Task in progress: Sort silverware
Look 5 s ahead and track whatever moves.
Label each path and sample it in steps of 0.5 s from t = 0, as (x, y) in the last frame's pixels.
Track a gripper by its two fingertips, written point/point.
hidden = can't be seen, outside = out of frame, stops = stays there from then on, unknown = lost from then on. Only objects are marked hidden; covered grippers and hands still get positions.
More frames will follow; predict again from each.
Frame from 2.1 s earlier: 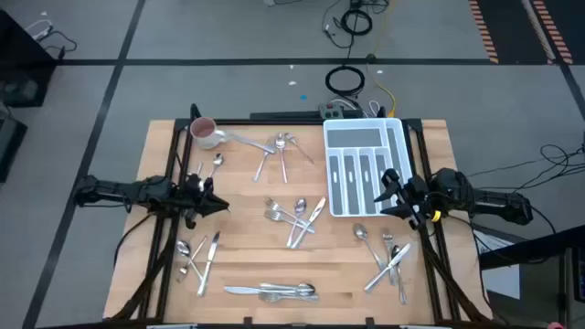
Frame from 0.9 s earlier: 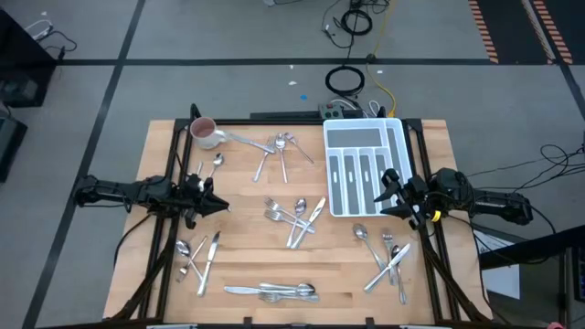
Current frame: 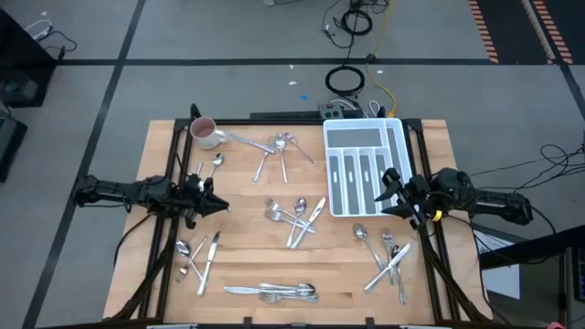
robot's left gripper: (229, 207)/(228, 209) (230, 204)/(229, 207) (223, 185)/(222, 189) (175, 167)/(173, 170) (160, 149)/(157, 152) (141, 138)/(138, 141) (180, 146)/(179, 149) (218, 164)/(217, 167) (232, 158)/(233, 160) (250, 202)/(248, 210) (236, 196)/(241, 205)
robot's right gripper: (382, 210)/(376, 201) (386, 187)/(380, 181) (422, 153)/(415, 146) (412, 134)/(410, 127) (391, 135)/(390, 127) (383, 137)/(384, 128) (358, 143)/(364, 131) (322, 140)/(332, 126) (301, 137)/(312, 125) (298, 141)/(311, 129) (307, 129)/(320, 120)

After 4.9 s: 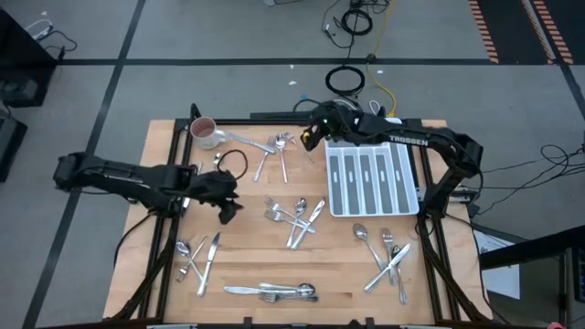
robot's left gripper: (238, 197)/(242, 207) (236, 195)/(241, 205) (236, 192)/(241, 202) (236, 191)/(241, 201) (236, 190)/(241, 200) (235, 188)/(242, 198) stops
robot's right gripper: (304, 129)/(318, 120) (296, 139)/(307, 128) (290, 146)/(300, 134) (288, 141)/(298, 131) (291, 150)/(300, 140) (292, 151)/(295, 145) (295, 150)/(295, 147) (290, 141)/(290, 141) (285, 138)/(287, 127) (290, 149)/(292, 137) (292, 149)/(292, 145)

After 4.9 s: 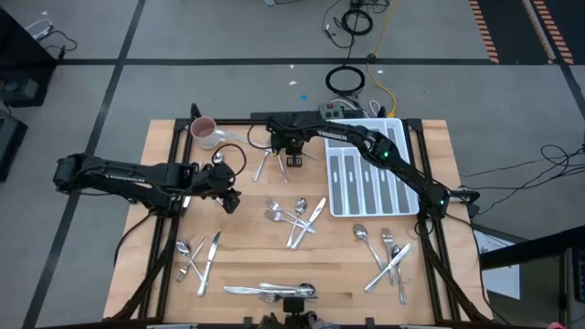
silver spoon: (297, 221) (297, 221) (297, 221) (297, 221) (297, 221) (297, 221) (297, 221) (290, 220) (304, 203) (352, 177) (372, 167)
robot's left gripper: (235, 184)/(242, 193) (235, 184)/(242, 193) (235, 184)/(242, 193) (249, 173)/(257, 179) (238, 165)/(247, 172) (226, 169)/(234, 177) (224, 168)/(233, 176) (223, 164)/(232, 172) stops
robot's right gripper: (292, 149)/(292, 146) (292, 149)/(292, 146) (283, 140)/(283, 140) (295, 150)/(297, 141) (305, 164)/(305, 151) (303, 205)/(302, 194) (301, 209)/(302, 199) (299, 206)/(299, 206) (316, 189)/(316, 189) (376, 155)/(376, 155) (385, 144)/(385, 144)

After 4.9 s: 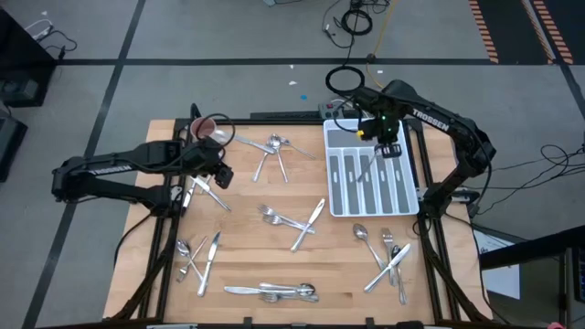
silver spoon: (369, 164) (382, 180) stops
large silver spoon: (368, 246) (368, 246) (368, 246) (368, 246) (368, 246) (368, 246) (368, 246) (368, 246) (368, 246) (365, 242) (354, 232)
robot's left gripper: (222, 161)/(232, 169) (225, 164)/(235, 172) (226, 164)/(236, 172) (226, 164)/(235, 171) (226, 164)/(235, 171) (226, 164)/(235, 171) (226, 164)/(235, 172) (226, 165)/(235, 173) (226, 165)/(235, 173) (227, 165)/(236, 173) (240, 165)/(249, 173)
robot's right gripper: (385, 143)/(385, 143) (393, 158)/(393, 158) (390, 165)/(390, 165) (385, 163)/(385, 163) (384, 165)/(382, 158) (362, 176)/(364, 169) (361, 218)/(367, 212) (360, 238)/(369, 230) (361, 243)/(370, 235) (359, 243)/(359, 243) (348, 223)/(348, 223)

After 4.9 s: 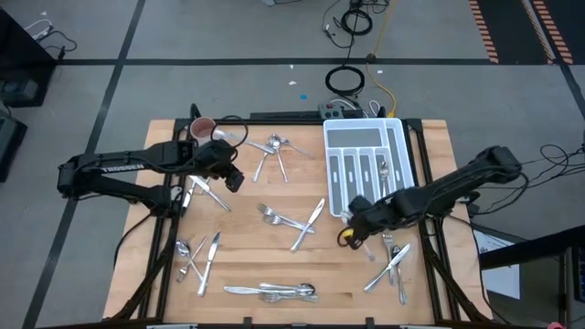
large silver spoon: (357, 235) (340, 222) (327, 212) (327, 211) (326, 210) (325, 211) (324, 214) (330, 216) (333, 206) (329, 206) (325, 206)
robot's left gripper: (235, 166)/(244, 174) (277, 154)/(277, 167) (296, 165)/(293, 181) (309, 171)/(304, 187) (313, 177)/(308, 192) (314, 180)/(311, 190) (313, 182)/(310, 192) stops
robot's right gripper: (352, 229)/(352, 229) (327, 207)/(327, 207) (324, 208)/(324, 208) (323, 208)/(323, 208) (323, 205)/(323, 205) (323, 204)/(323, 204) (317, 209)/(317, 209) (327, 212)/(327, 212) (330, 203)/(330, 203) (321, 208)/(321, 208) (319, 206)/(319, 206)

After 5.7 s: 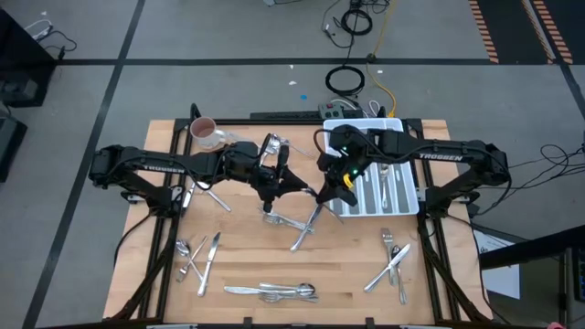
large silver spoon: (323, 204) (323, 195) (323, 184) (324, 182) (326, 180) (327, 175) (337, 167) (353, 159) (369, 151) (375, 158) (378, 165)
robot's left gripper: (308, 187)/(307, 190) (308, 181)/(308, 181) (305, 170)/(305, 170) (304, 169)/(304, 169) (306, 169)/(306, 170) (304, 170)/(304, 175) (284, 165)/(286, 174) (280, 153)/(283, 162) stops
robot's right gripper: (317, 201)/(317, 201) (315, 193)/(315, 191) (313, 181)/(315, 170) (307, 172)/(309, 163) (308, 167)/(308, 166) (309, 166)/(309, 166) (318, 161)/(318, 161) (348, 134)/(348, 134) (363, 135)/(363, 135) (369, 142)/(369, 142) (377, 152)/(377, 152)

